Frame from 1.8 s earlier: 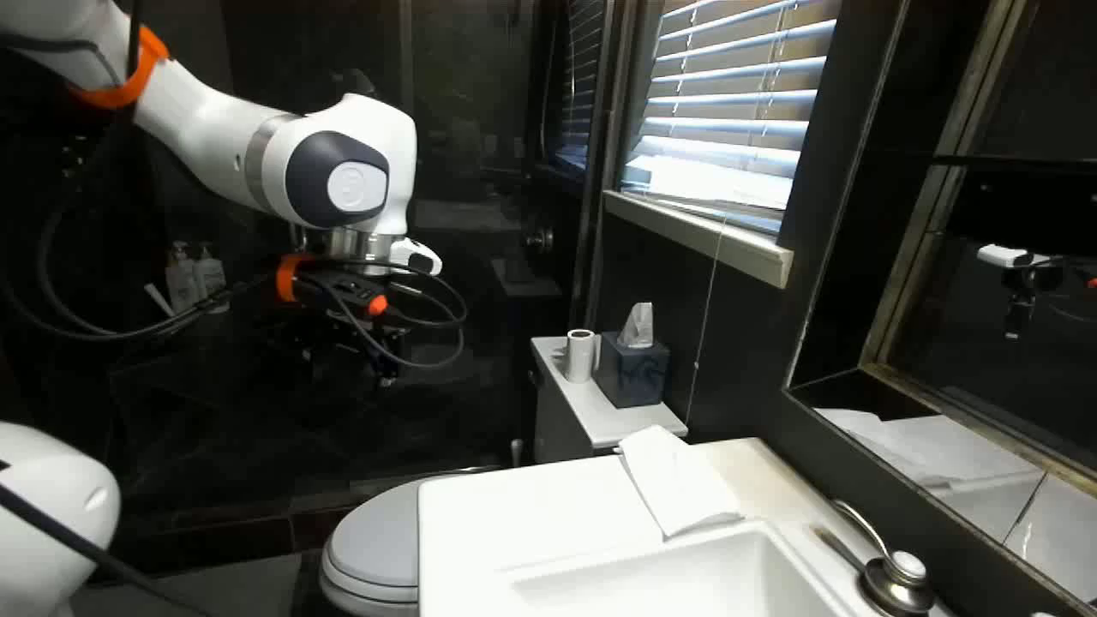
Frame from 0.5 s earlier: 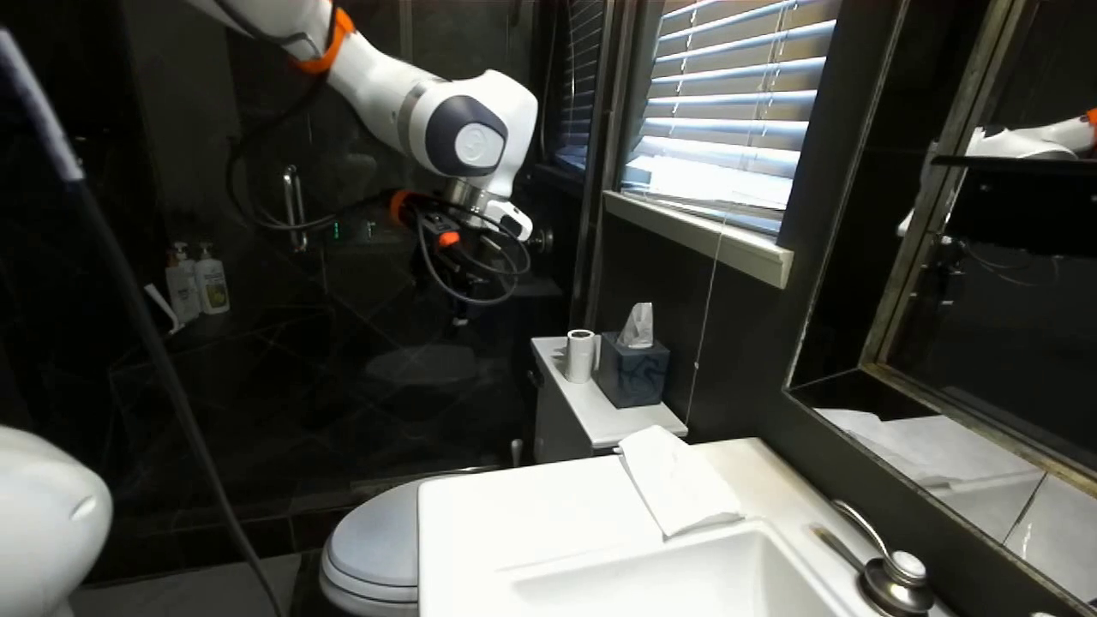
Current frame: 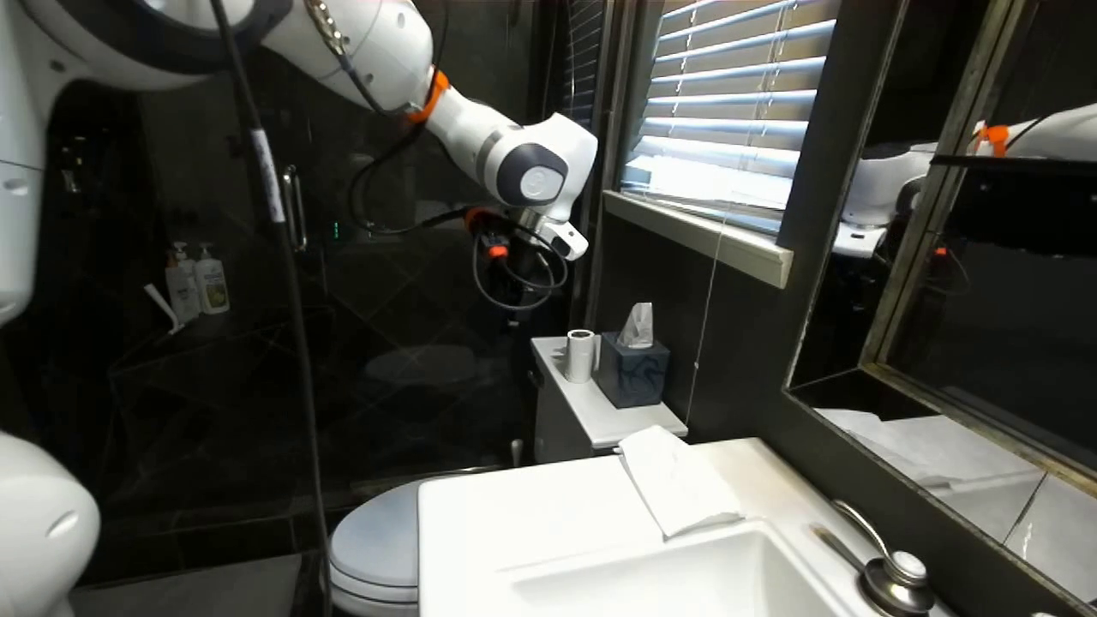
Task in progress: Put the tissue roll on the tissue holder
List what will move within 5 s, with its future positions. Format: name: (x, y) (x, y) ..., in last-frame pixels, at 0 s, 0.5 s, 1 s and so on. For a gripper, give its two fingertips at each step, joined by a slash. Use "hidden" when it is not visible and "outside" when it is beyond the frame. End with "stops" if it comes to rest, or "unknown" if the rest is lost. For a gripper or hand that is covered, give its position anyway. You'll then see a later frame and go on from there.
white toilet paper roll: (579, 355) (579, 355) (579, 355) (579, 355) (580, 355) (580, 356) (581, 357) (579, 348) (533, 344) (483, 340) (461, 342)
gripper: (508, 333)/(494, 305) (548, 340)/(543, 314) (566, 335)/(561, 308) (590, 341)/(586, 315) (593, 347)/(588, 323) (590, 347)/(586, 330) (591, 344)/(589, 338) (588, 337)/(587, 336) (556, 314)/(556, 314) (493, 310)/(492, 310) (457, 318)/(456, 318)

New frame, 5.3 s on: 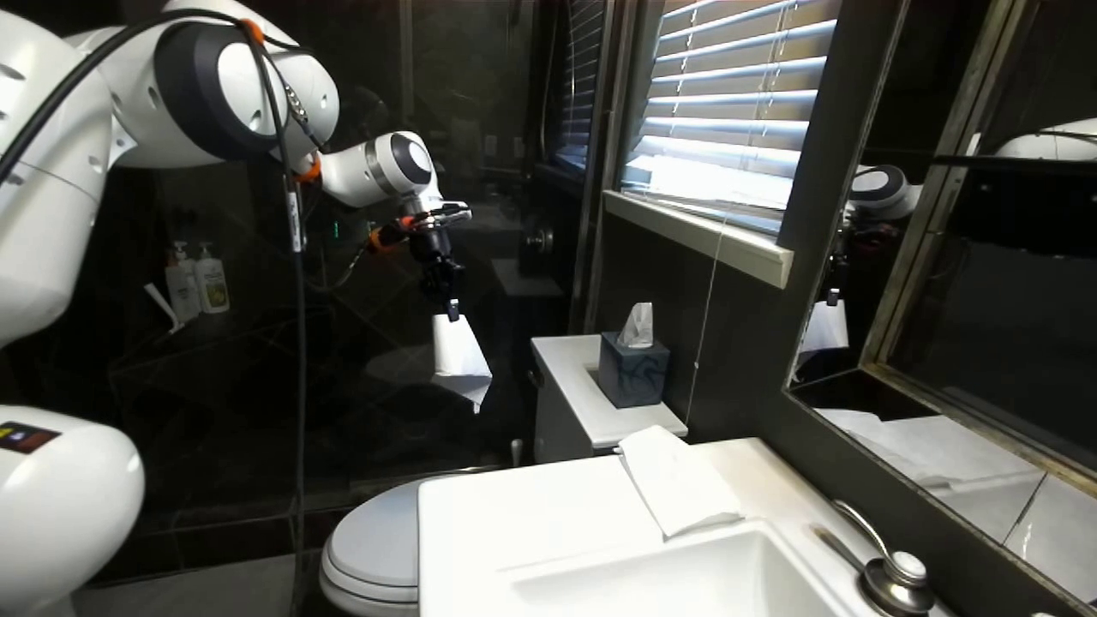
white toilet paper roll: (453, 344) (443, 372) (428, 406) (434, 435) (442, 455) (448, 469) (451, 474) (454, 480) (453, 490) (453, 500) hidden
gripper: (459, 318)/(458, 319) (447, 345)/(445, 346) (432, 380)/(431, 381) (437, 409)/(435, 410) (445, 433)/(444, 433) (451, 443)/(450, 444) (455, 446)/(453, 447) (457, 453)/(456, 454) (456, 463)/(455, 464) (457, 477)/(455, 479) (454, 489)/(453, 490)

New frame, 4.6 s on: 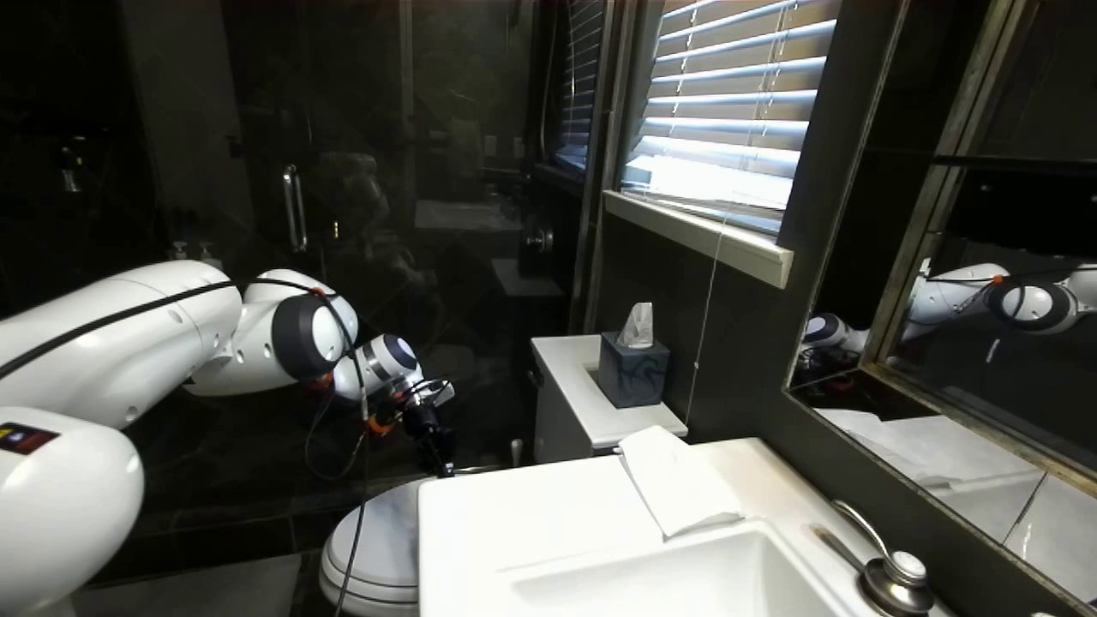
gripper: (456, 480)/(455, 482) (454, 490)/(453, 492) (455, 504)/(454, 506) (464, 509)/(456, 518) (477, 493)/(455, 514) (482, 479)/(455, 504) (482, 480)/(454, 504) (480, 482)/(452, 503) (462, 488)/(435, 500) (480, 467)/(454, 475) (492, 450)/(464, 459)

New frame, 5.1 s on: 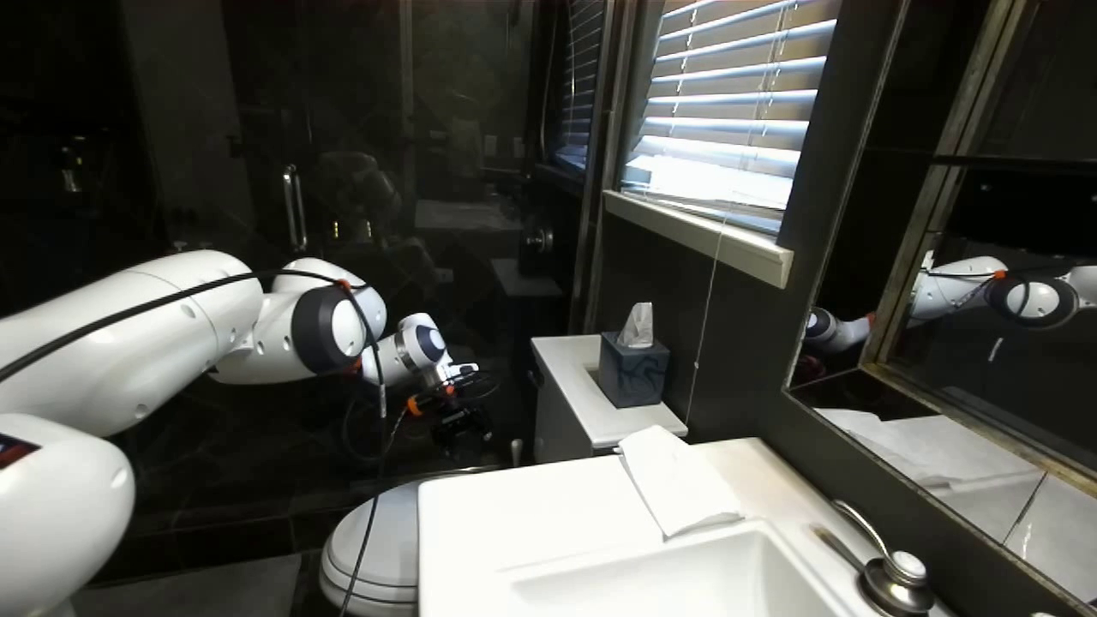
gripper: (493, 448)/(464, 459) (487, 446)/(468, 455) (470, 474)/(467, 476) (462, 490)/(462, 490) (449, 497)/(449, 497) (440, 511)/(440, 512) (438, 524)/(437, 524) (439, 533)/(439, 533) (439, 531)/(439, 532) (430, 530)/(429, 530) (432, 554)/(432, 554)

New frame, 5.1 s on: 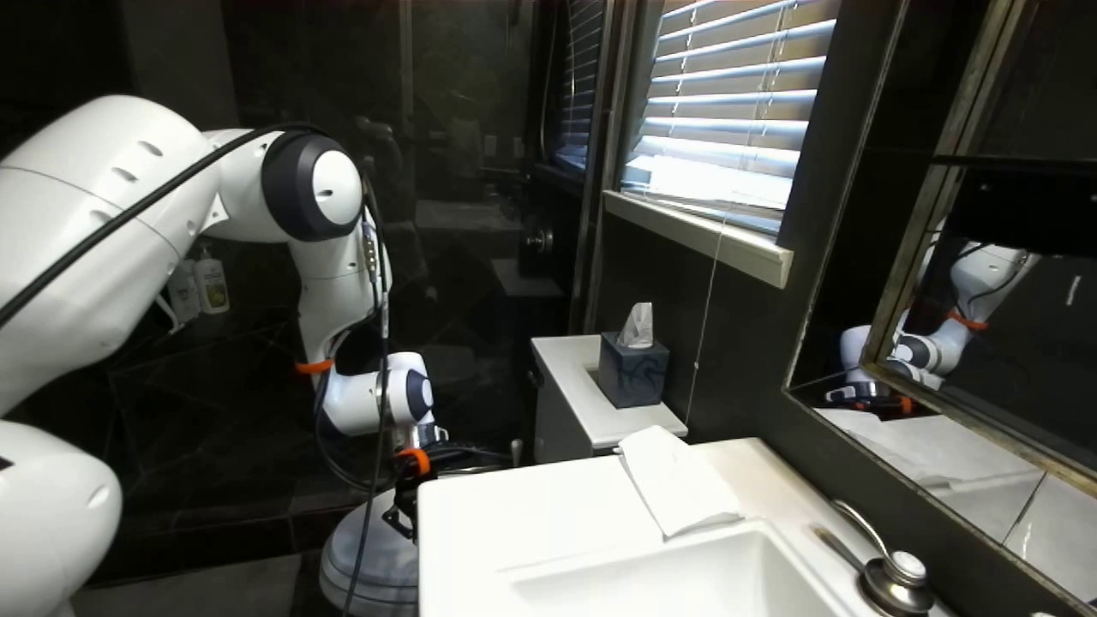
gripper: (432, 554)/(431, 554) (430, 548)/(429, 548) (449, 531)/(449, 531) (473, 509)/(473, 509) (477, 504)/(477, 504) (477, 514)/(477, 514) (478, 517)/(477, 517) (478, 523)/(478, 523) (487, 527)/(487, 527) (495, 523)/(494, 523) (493, 518)/(493, 519)

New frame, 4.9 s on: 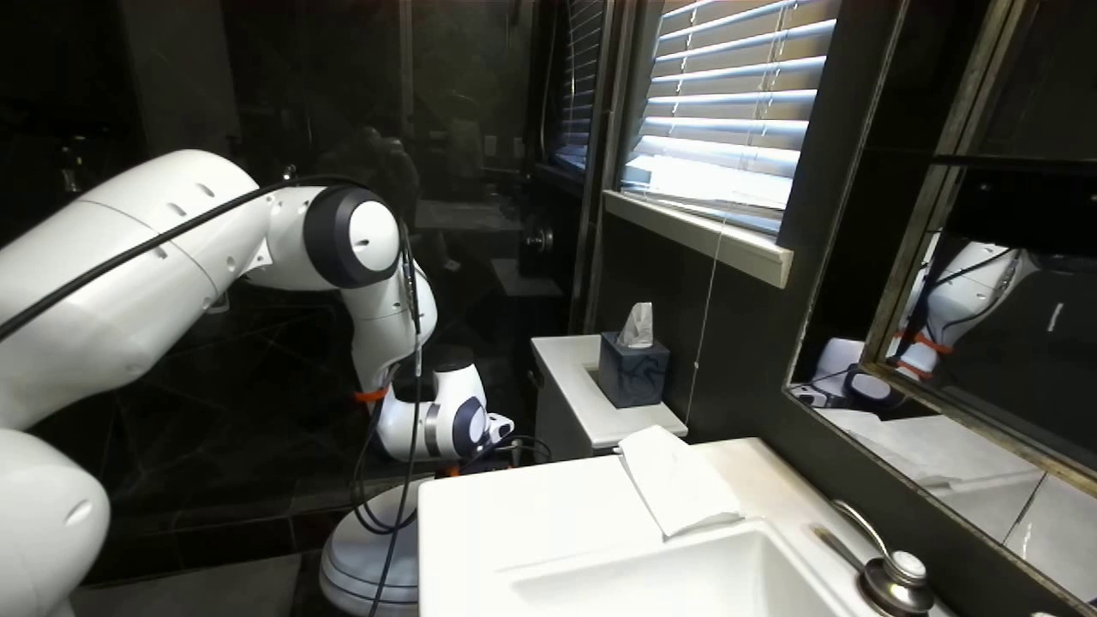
gripper: (494, 519)/(493, 519) (494, 521)/(494, 521) (490, 523)/(490, 523) (477, 521)/(477, 521) (469, 529)/(469, 529) (466, 525)/(466, 525) (454, 520)/(453, 521) (448, 523)/(447, 523) (454, 524)/(454, 524) (461, 525)/(460, 525) (456, 518)/(456, 518)

